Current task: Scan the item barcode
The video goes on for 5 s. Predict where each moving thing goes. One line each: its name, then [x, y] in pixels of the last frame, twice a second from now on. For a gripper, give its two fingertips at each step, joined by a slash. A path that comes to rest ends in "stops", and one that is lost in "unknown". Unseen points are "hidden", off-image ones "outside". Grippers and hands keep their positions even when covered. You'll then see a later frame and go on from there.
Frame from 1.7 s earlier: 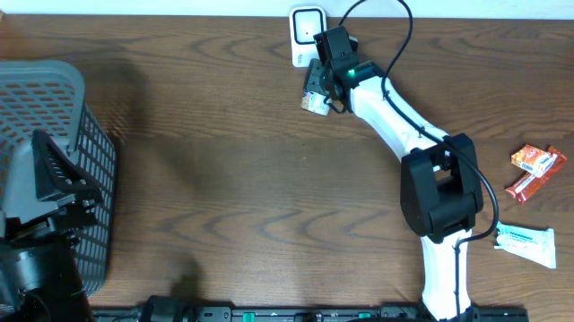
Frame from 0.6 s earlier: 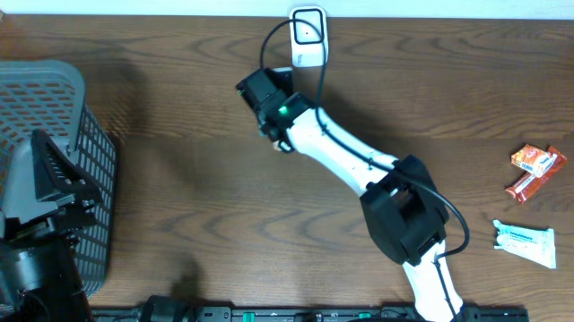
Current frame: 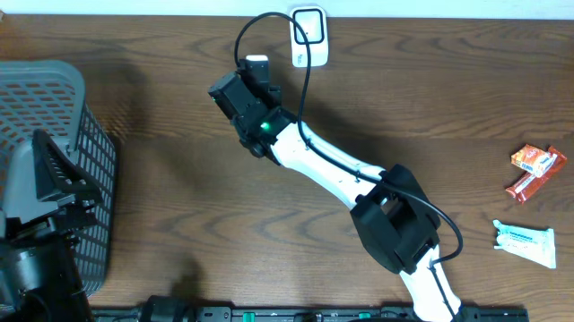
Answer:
robot's left gripper: outside/[45, 130] outside/[50, 132] outside/[50, 132] outside/[51, 132] outside/[51, 132] outside/[53, 133] outside/[55, 133] outside/[49, 140] stops
robot's right gripper: [242, 88]/[267, 87] [235, 109]/[260, 109] [220, 142]/[251, 138] [214, 158]/[255, 148] [223, 131]/[223, 131] [198, 156]/[240, 154] [229, 140]/[278, 145] [210, 129]/[236, 165] [219, 144]/[234, 182] [224, 151]/[237, 184] [232, 169]/[251, 184]

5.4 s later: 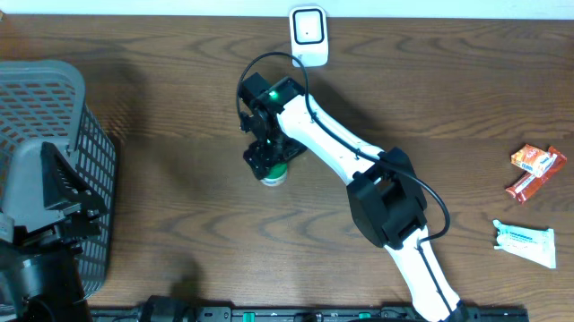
white jar with green lid: [274, 169] [289, 154] [289, 150] hidden [289, 154] hidden [287, 151] [284, 145] [289, 151] stops
robot's right gripper: [261, 176]/[289, 155] [264, 164]/[282, 123] [252, 142]/[301, 155] [267, 114]/[281, 156] [274, 134]/[284, 170] [286, 146]/[297, 179] [287, 143]/[296, 163] [275, 157]/[311, 154] [272, 149]/[314, 144] [269, 149]/[308, 151] [278, 155]/[303, 157]

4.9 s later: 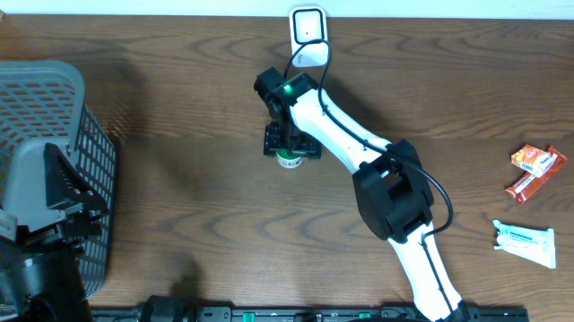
white jar with green lid: [289, 151] [290, 161] [286, 158] [277, 154] hidden hidden hidden [492, 113] [495, 146] [497, 153] [498, 153]
robot's left gripper: outside/[55, 143] outside/[56, 143] outside/[56, 143] outside/[54, 142] outside/[43, 141] outside/[20, 142] outside/[22, 142] outside/[20, 142] outside/[21, 142] outside/[28, 143] outside/[14, 202]
robot's right gripper: [276, 155]/[307, 157] [275, 165]/[300, 169] [266, 159]/[289, 172] [254, 136]/[275, 143] [294, 9]/[322, 10] [301, 13]/[327, 13] [334, 22]/[361, 21] [479, 89]/[507, 101] [475, 144]/[507, 167] [522, 94]/[562, 130] [572, 191]/outside

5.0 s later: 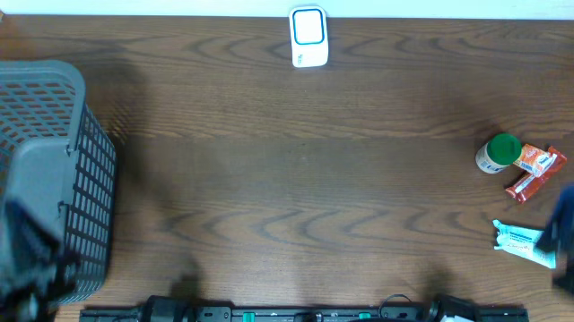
robot's left gripper: outside/[14, 202] outside/[12, 291] [6, 294]/[74, 264] outside/[129, 313] outside/[129, 313] outside/[129, 313] outside/[129, 313] outside/[129, 313] [43, 274]/[113, 249] [136, 183]/[186, 181] [145, 186]/[193, 185]
robot's right gripper: [572, 191]/outside [524, 291]/outside outside [522, 291]/outside [473, 170]/[527, 181] [438, 175]/[482, 187] stops

